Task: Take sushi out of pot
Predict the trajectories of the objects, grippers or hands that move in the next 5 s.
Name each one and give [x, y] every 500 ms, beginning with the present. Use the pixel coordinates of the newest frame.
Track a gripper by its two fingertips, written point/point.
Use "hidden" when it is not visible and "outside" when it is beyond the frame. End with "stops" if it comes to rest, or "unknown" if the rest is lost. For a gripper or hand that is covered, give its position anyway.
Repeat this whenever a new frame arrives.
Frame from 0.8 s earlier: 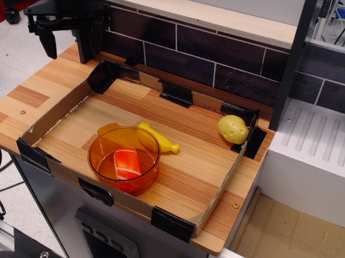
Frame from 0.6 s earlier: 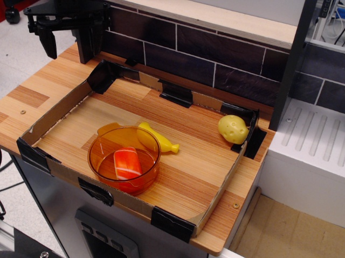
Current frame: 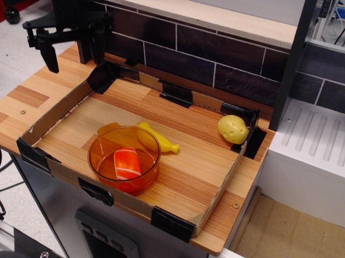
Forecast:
salmon sushi piece: [128, 164] [128, 165] [130, 165] [132, 165] [129, 167] [127, 117] [150, 99] [139, 91] [135, 96] [136, 100] [135, 101]
black robot gripper: [56, 73]/[100, 65] [69, 96]/[116, 87] [86, 132]/[133, 124] [103, 168]/[150, 160] [112, 175]/[146, 170] [108, 123]/[141, 113] [132, 105]/[163, 96] [122, 96]/[151, 89] [119, 100]/[146, 94] [114, 100]/[146, 93] [100, 84]/[140, 76]

